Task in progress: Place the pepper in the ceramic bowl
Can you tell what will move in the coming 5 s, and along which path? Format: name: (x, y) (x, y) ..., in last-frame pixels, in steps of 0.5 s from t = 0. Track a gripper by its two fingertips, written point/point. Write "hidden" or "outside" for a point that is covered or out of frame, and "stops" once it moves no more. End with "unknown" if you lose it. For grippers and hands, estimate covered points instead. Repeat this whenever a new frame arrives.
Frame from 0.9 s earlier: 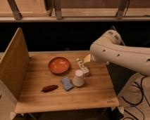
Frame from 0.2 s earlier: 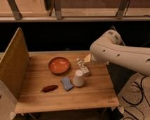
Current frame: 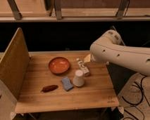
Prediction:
robot's right gripper: (86, 62)/(105, 61) (86, 62)/(105, 62) (86, 62)/(105, 62) (82, 63)/(100, 60) (64, 73)/(79, 62) (60, 76)/(74, 64) (53, 79)/(65, 64) (45, 90)/(53, 73) (47, 91)/(54, 75) (45, 94)/(48, 77) (46, 95)/(47, 79)

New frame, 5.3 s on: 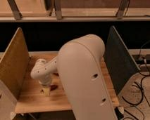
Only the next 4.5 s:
dark red pepper: (50, 88) (50, 88) (50, 88) (49, 82) (55, 70) (57, 67) (60, 64) (64, 59) stops
robot's right gripper: (47, 95)/(49, 80) (46, 96)/(48, 81) (47, 92)/(48, 86) (47, 83)/(47, 82) (52, 71)/(53, 70) (55, 69)/(55, 68) (58, 63)/(59, 62) (61, 58)/(62, 57) (60, 61)/(63, 55) (58, 64)/(65, 52)

